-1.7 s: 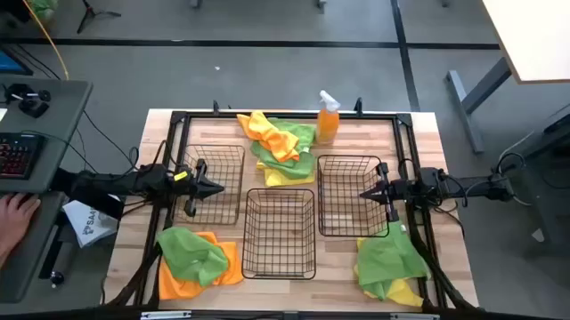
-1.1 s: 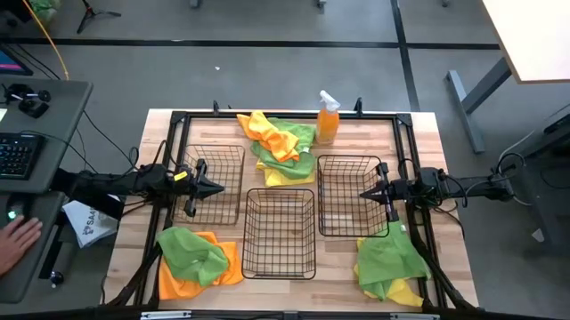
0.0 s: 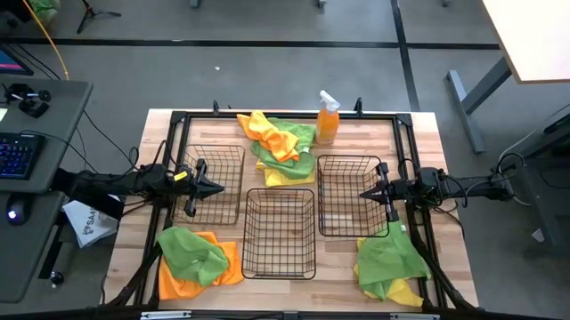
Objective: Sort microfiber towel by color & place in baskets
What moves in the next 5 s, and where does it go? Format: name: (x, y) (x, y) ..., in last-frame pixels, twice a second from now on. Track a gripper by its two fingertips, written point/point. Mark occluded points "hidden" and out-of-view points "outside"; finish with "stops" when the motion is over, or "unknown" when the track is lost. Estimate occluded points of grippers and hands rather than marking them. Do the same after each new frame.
robot's right gripper: (360, 196)/(360, 196) (360, 196)/(360, 196) (360, 196)/(360, 196) (360, 196)/(360, 196) (360, 196)/(360, 196) (360, 184)/(360, 184) (408, 153)/(408, 153) (370, 141)/(370, 141) (317, 132)/(317, 132) (266, 139)/(269, 138) (271, 139)/(283, 133)

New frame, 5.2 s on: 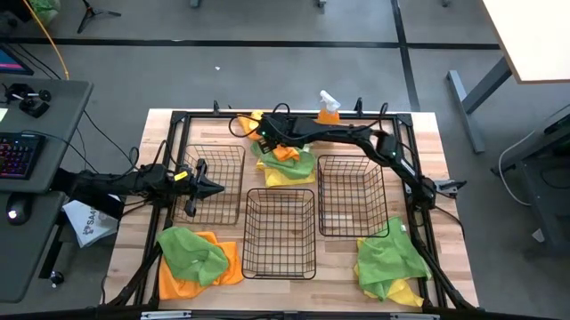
orange towel: (270, 135) (270, 134) (294, 134) (366, 168) (350, 198) (345, 209) (350, 209) stops
robot's right gripper: (272, 139)/(285, 134) (276, 138)/(277, 138) (313, 110)/(313, 109) (347, 159)/(347, 159) (351, 200)/(352, 200) (353, 227)/(357, 210) (316, 251)/(312, 230) (308, 265)/(312, 252) (354, 299)/(373, 292) (354, 277)/(373, 270) (370, 277)/(371, 276)

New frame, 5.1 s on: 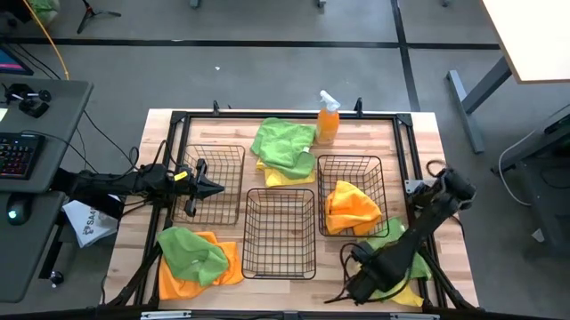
green towel: (389, 260) (329, 241) (272, 225) (274, 227) (276, 229) stops
green towel: (285, 147) (285, 147) (285, 147) (285, 147) (285, 147) (285, 147) (285, 147) (282, 148) (280, 149) (260, 142) (279, 227)
robot's right gripper: (375, 275)/(375, 275) (339, 211)/(339, 211) (275, 212)/(275, 212) (277, 221)/(277, 221) (278, 220)/(279, 220) (270, 229)/(279, 217) (265, 163)/(278, 152) (271, 165)/(282, 153) (277, 159)/(278, 158) (269, 132)/(270, 132) (281, 220)/(281, 220)

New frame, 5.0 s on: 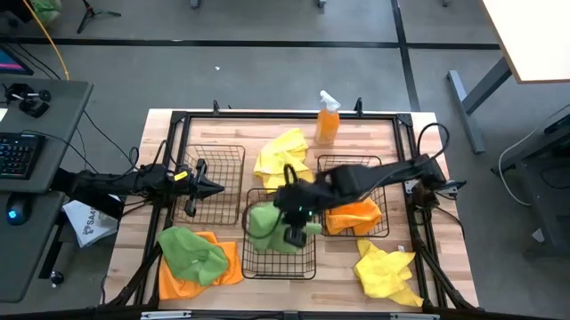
robot's left gripper: (224, 190)/(224, 190) (224, 190)/(224, 190) (224, 190)/(224, 190) (223, 186)/(223, 186) (209, 159)/(209, 160) (213, 240)/(213, 240) (208, 270)/(208, 270) (207, 249)/(206, 263) (210, 252)/(206, 266) (210, 219)/(210, 219) (220, 206)/(220, 206)
robot's right gripper: (281, 220)/(281, 220) (279, 241)/(279, 241) (271, 247)/(274, 234) (303, 229)/(304, 212) (348, 217)/(353, 204) (340, 221)/(343, 215) (339, 221)/(342, 215) (338, 216)/(341, 210) stops

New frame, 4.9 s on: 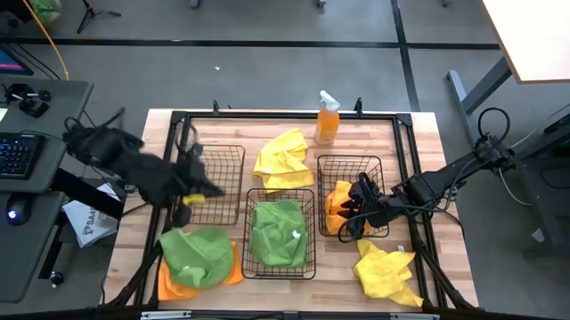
green towel: (198, 257) (199, 257) (199, 257) (206, 251) (244, 223) (281, 208) (278, 244) (281, 243) stops
robot's left gripper: (225, 194)/(225, 194) (200, 263)/(199, 273) (209, 271)/(207, 286) (208, 278)/(208, 279) (237, 187)/(237, 187) (275, 239)/(275, 239) (275, 243)/(275, 243) (294, 226)/(294, 227) (288, 214)/(287, 226) (252, 190)/(253, 203) (250, 184)/(252, 198)
robot's right gripper: (337, 213)/(340, 207) (339, 207)/(343, 201) (339, 206)/(343, 200) (339, 206)/(343, 200) (341, 204)/(345, 197) (341, 204)/(345, 197) (341, 203)/(345, 196) (343, 209)/(345, 202) (341, 222)/(342, 216) (369, 283)/(372, 276) (376, 286)/(388, 273)

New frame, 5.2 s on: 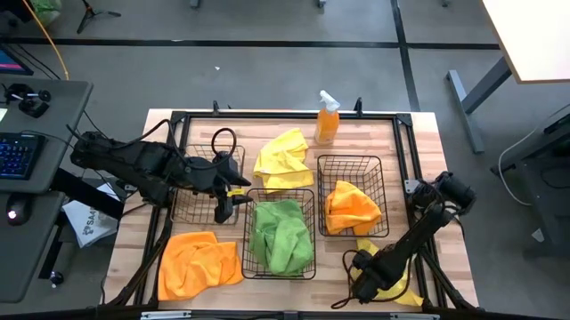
yellow towel: (386, 274) (387, 280) (310, 225) (226, 177) (216, 177) (216, 195) stops
orange towel: (197, 264) (197, 264) (197, 264) (197, 264) (197, 264) (197, 264) (197, 264) (197, 264) (197, 266) (205, 276) (242, 228)
robot's left gripper: (250, 184)/(252, 198) (246, 161)/(246, 178) (219, 130)/(222, 146) (209, 134)/(212, 149) (210, 133)/(214, 148) (210, 131)/(215, 146) (218, 146)/(223, 161) (190, 249)/(189, 263) (190, 253)/(192, 265) (195, 275)/(195, 276) (228, 224)/(228, 224)
robot's right gripper: (372, 288)/(384, 276) (384, 292)/(384, 291) (328, 237)/(328, 237) (237, 187)/(237, 187) (220, 188)/(221, 184) (239, 198)/(242, 179) (299, 185)/(300, 166) (329, 198)/(337, 183) (330, 198)/(339, 184) (333, 202)/(341, 188) (343, 177)/(348, 163)

